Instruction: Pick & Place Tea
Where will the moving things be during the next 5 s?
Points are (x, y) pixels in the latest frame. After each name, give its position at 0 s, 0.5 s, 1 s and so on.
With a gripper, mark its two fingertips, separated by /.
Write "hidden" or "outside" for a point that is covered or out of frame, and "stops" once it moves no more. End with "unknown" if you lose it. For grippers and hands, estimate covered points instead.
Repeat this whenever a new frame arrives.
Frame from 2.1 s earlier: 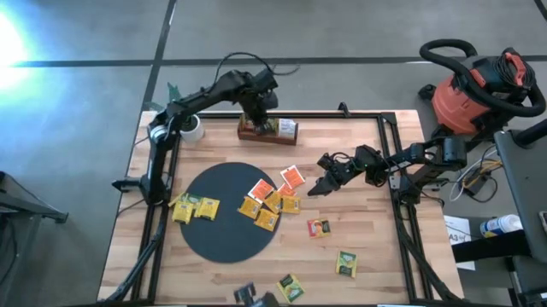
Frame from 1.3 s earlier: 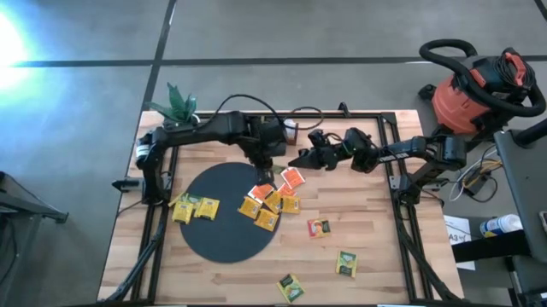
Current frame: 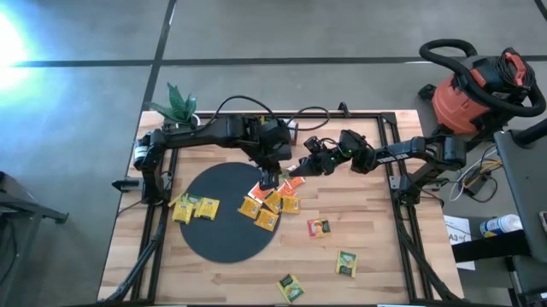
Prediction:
green tea bag: (285, 173) (266, 138) hidden hidden hidden (259, 188) (268, 188) (276, 188) stops
robot's left gripper: (280, 172)/(280, 172) (262, 133)/(262, 133) (245, 149)/(245, 149) (235, 163)/(235, 163) (259, 176)/(259, 176) (254, 189)/(254, 189) (264, 189)/(264, 189) (273, 187)/(273, 187) (266, 186)/(266, 186) stops
robot's right gripper: (290, 175)/(290, 175) (293, 177)/(293, 177) (298, 182)/(298, 182) (298, 183)/(298, 183) (292, 186)/(292, 186) (285, 183)/(285, 183) (282, 185)/(282, 179) stops

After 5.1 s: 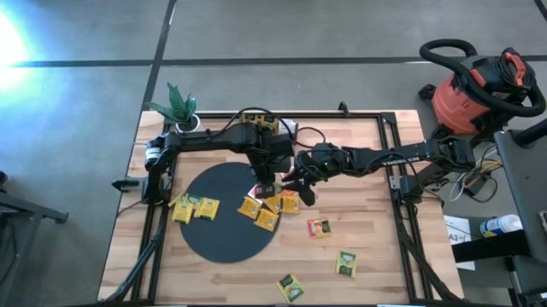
green tea bag: (274, 187) (275, 184) (276, 181) (277, 177) (279, 174) (282, 171) (283, 169) (283, 169) (277, 163) (274, 147) (271, 131)
robot's left gripper: (270, 185)/(270, 185) (274, 185)/(274, 185) (275, 182)/(275, 182) (271, 163)/(272, 169) (268, 147)/(270, 153) (272, 157)/(273, 163) (275, 161)/(276, 166) (278, 163)/(278, 163) (271, 155)/(271, 155) (262, 136)/(262, 136) (269, 116)/(269, 116)
robot's right gripper: (282, 189)/(282, 182) (284, 188)/(284, 186) (285, 186)/(285, 186) (283, 180)/(283, 180) (287, 173)/(287, 173) (288, 173)/(288, 173) (287, 173)/(287, 173) (287, 174)/(287, 173) (288, 174)/(288, 170) (298, 184)/(300, 179) (299, 184)/(301, 180)

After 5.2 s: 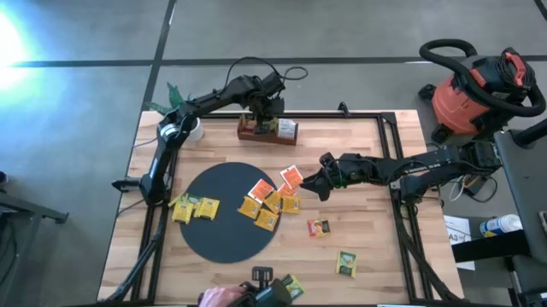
robot's left gripper: (268, 118)/(268, 118) (265, 126)/(265, 126) (269, 119)/(269, 119) (266, 118)/(266, 120) (267, 102)/(268, 107) (260, 174)/(260, 179) (213, 198)/(216, 202) (251, 199)/(254, 203) (252, 189)/(254, 193) stops
robot's right gripper: (300, 186)/(303, 182) (301, 186)/(303, 182) (301, 186)/(303, 182) (301, 186)/(303, 182) (301, 186)/(304, 181) (316, 205)/(320, 200) (315, 210)/(319, 205) (314, 209)/(319, 206) (308, 208)/(312, 204) stops

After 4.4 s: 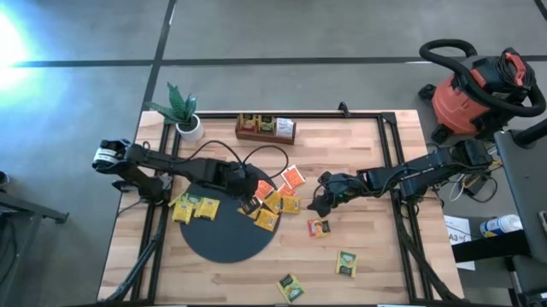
green tea bag: (291, 288) (291, 288) (291, 288) (291, 288) (291, 288) (291, 288) (291, 288) (291, 288) (291, 288) (291, 288) (291, 273)
robot's left gripper: (252, 189)/(255, 193) (252, 189)/(255, 193) (252, 189)/(255, 193) (258, 199)/(260, 204) (268, 212)/(269, 217) (268, 226)/(269, 230) (280, 244)/(281, 249) (282, 260)/(283, 265) (265, 252)/(268, 256) (259, 245)/(262, 249) (255, 245)/(257, 249)
robot's right gripper: (308, 208)/(312, 204) (308, 208)/(312, 204) (308, 208)/(312, 204) (308, 208)/(312, 204) (307, 208)/(312, 204) (301, 223)/(303, 220) (302, 231)/(303, 227) (305, 264)/(306, 258) (307, 278)/(304, 268) (296, 291)/(293, 284) (288, 270)/(288, 264)

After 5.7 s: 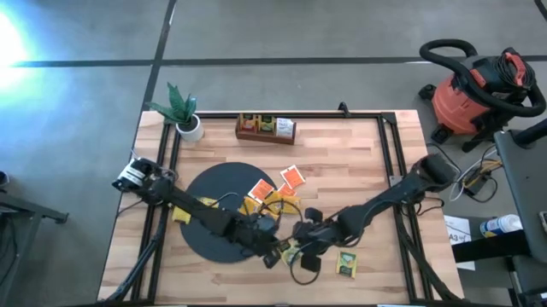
green tea bag: (291, 252) (292, 253) (294, 251) (299, 246) (301, 244) (301, 244) (300, 241) (299, 222) (298, 205) stops
robot's left gripper: (279, 242)/(281, 247) (286, 256)/(288, 259) (287, 254)/(289, 257) (291, 248)/(294, 251) (296, 240)/(299, 242) (297, 241)/(300, 244) (291, 238)/(294, 241) (285, 208)/(288, 211) (288, 204)/(291, 207) (284, 197)/(288, 199) (289, 198)/(293, 201)
robot's right gripper: (297, 246)/(297, 239) (296, 245)/(297, 240) (297, 242)/(298, 231) (302, 245)/(305, 234) (303, 247)/(305, 238) (301, 241)/(302, 239) (302, 239)/(302, 238) (308, 214)/(308, 214) (303, 208)/(303, 208) stops

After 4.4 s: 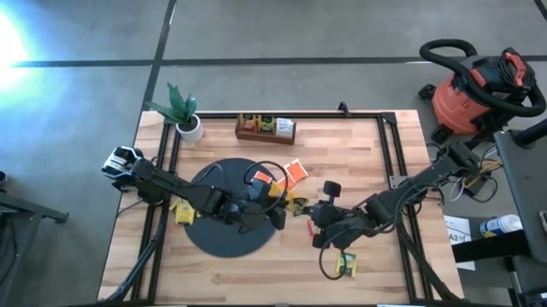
robot's left gripper: (285, 198)/(289, 201) (287, 197)/(291, 200) (284, 195)/(288, 198) (292, 201)/(296, 204) (296, 204)/(298, 206) (297, 204)/(297, 204) (293, 201)/(293, 201) (294, 209)/(294, 209) (294, 209)/(294, 209) (294, 208)/(294, 208) (290, 199)/(291, 200)
robot's right gripper: (304, 209)/(304, 209) (303, 211)/(303, 210) (307, 209)/(307, 208) (303, 210)/(303, 209) (301, 211)/(301, 210) (302, 214)/(303, 208) (311, 228)/(312, 214) (317, 212)/(319, 199) (305, 209)/(305, 196) (301, 208)/(301, 199) (302, 202)/(302, 202)

